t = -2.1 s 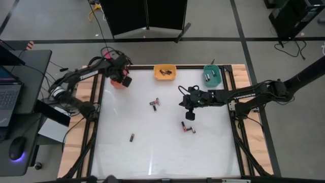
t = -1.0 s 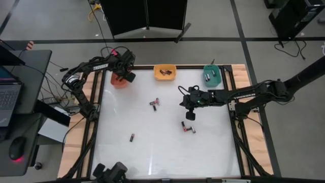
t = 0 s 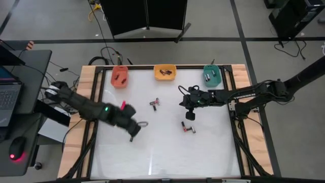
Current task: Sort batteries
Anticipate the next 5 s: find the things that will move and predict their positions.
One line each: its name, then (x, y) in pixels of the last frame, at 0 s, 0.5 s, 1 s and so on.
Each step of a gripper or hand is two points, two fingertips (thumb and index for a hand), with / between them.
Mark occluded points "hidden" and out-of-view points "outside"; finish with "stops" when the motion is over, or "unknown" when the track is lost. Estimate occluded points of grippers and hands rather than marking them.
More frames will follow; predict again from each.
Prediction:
robot's left gripper: (133, 122)/(133, 122) (129, 137)/(130, 137) (140, 125)/(141, 126) (158, 115)/(158, 115) (156, 105)/(156, 105) (150, 96)/(150, 96) (147, 95)/(147, 95) (148, 96)/(148, 96) (148, 97)/(148, 97) (144, 98)/(144, 98) (133, 122)/(133, 122)
robot's right gripper: (180, 105)/(180, 105) (181, 103)/(181, 102) (193, 97)/(195, 95) (192, 99)/(195, 96) (190, 102)/(193, 100) (191, 100)/(192, 99) (199, 79)/(200, 78) (208, 73)/(209, 73) (205, 76)/(208, 75) (207, 73)/(208, 72) (189, 81)/(189, 81)

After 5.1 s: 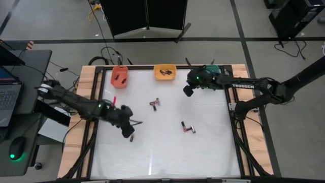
robot's left gripper: (131, 127)/(131, 127) (129, 137)/(131, 138) (130, 138)/(135, 139) (129, 135)/(132, 136) (135, 125)/(136, 127) (148, 105)/(149, 106) (155, 76)/(155, 77) (164, 67)/(164, 68) (164, 70)/(164, 72) (160, 72)/(159, 73) (158, 73)/(157, 74)
robot's right gripper: (187, 82)/(187, 81) (185, 80)/(185, 80) (186, 78)/(186, 78) (186, 79)/(186, 78) (181, 82)/(181, 82) (180, 87)/(180, 87) (180, 86)/(180, 86) (181, 84)/(181, 84) (179, 78)/(180, 78) stops

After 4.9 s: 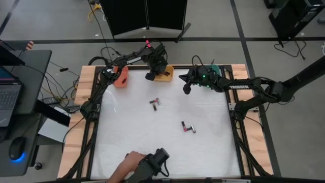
human hand: (145, 162)/(148, 156) (145, 162)/(149, 155) (145, 162)/(148, 155) (143, 166)/(144, 159) (142, 171)/(143, 164) outside outside outside outside outside outside
robot's left gripper: (158, 73)/(158, 74) (158, 72)/(157, 74) (158, 72)/(157, 74) (161, 71)/(161, 72) (169, 68)/(169, 68) (174, 64)/(174, 64) (168, 61)/(168, 61) (151, 76)/(151, 76) (150, 81)/(150, 81) stops
robot's right gripper: (179, 77)/(179, 77) (179, 77)/(179, 76) (177, 80)/(178, 80) (176, 82)/(176, 82) (171, 84)/(171, 84) (174, 82)/(174, 82) (174, 83)/(174, 83) (168, 83)/(168, 83) (166, 84)/(166, 84) (169, 81)/(169, 81) (171, 77)/(171, 77)

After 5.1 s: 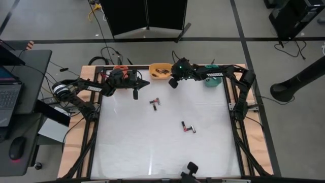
robot's left gripper: (150, 83)/(150, 83) (150, 84)/(150, 84) (148, 76)/(148, 76) (150, 68)/(150, 68) (150, 67)/(151, 67) (153, 67)/(153, 68) (152, 71)/(152, 71) (150, 73)/(151, 74) stops
robot's right gripper: (171, 76)/(171, 76) (169, 78)/(169, 78) (165, 84)/(165, 84) (166, 87)/(166, 87) (167, 89)/(167, 89) (176, 104)/(176, 101) (187, 127)/(186, 121) (188, 131)/(188, 126) stops

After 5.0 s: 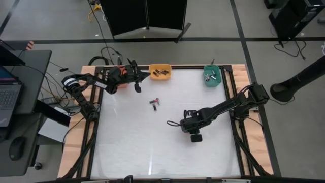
red and black battery: hidden hidden hidden hidden (161, 99) (162, 90) (162, 90) (162, 89) (162, 89) (160, 83) hidden
robot's left gripper: (151, 73)/(151, 74) (151, 73)/(151, 74) (151, 73)/(151, 74) (151, 75)/(151, 75) (151, 77)/(151, 78) (156, 86)/(155, 88) (162, 87)/(161, 93) (164, 88)/(163, 93) (164, 89)/(163, 90) (162, 81)/(162, 83) (141, 69)/(142, 70)
robot's right gripper: (190, 131)/(190, 128) (190, 130)/(190, 128) (189, 132)/(188, 130) (176, 120)/(175, 118) (161, 98)/(161, 96) (162, 92)/(162, 90) (161, 91)/(162, 89) (161, 91)/(162, 89) (161, 91)/(161, 89) (162, 88)/(164, 83) (168, 93)/(170, 88)

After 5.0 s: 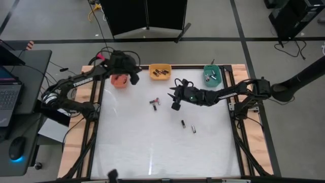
robot's left gripper: (141, 69)/(142, 70) (123, 72)/(125, 72) (122, 75)/(123, 76) (122, 75)/(124, 76) (120, 73)/(122, 74) (129, 66)/(131, 69) (151, 95)/(151, 98) (154, 106)/(153, 109) stops
robot's right gripper: (168, 93)/(170, 88) (169, 96)/(170, 91) (169, 96)/(170, 91) (169, 96)/(170, 91) (169, 96)/(170, 91) (169, 96)/(170, 91) (169, 97)/(171, 92) (171, 98)/(173, 93) (175, 95)/(176, 90) stops

